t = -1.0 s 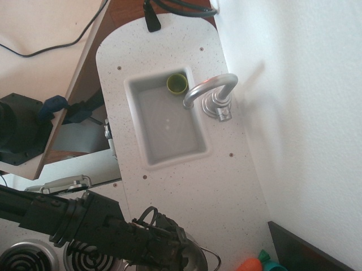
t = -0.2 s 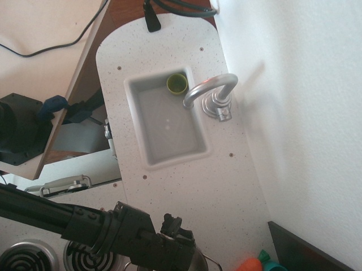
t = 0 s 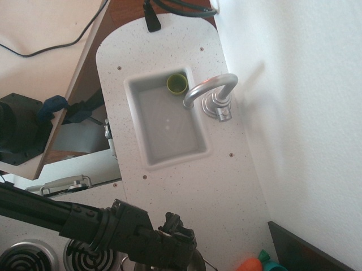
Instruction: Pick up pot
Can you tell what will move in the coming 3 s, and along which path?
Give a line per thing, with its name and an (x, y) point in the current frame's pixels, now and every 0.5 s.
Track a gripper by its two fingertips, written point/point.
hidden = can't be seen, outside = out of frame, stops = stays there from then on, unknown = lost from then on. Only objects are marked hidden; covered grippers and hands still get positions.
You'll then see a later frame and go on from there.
steel pot: (170, 269) (176, 270) (179, 268) (167, 262) (156, 255) (145, 249) (134, 227)
black robot gripper: (178, 270)/(183, 247) (179, 270)/(184, 247) (174, 260)/(180, 237) (165, 242)/(168, 226) (155, 225)/(157, 216) (145, 218)/(147, 209) (131, 196)/(131, 187)

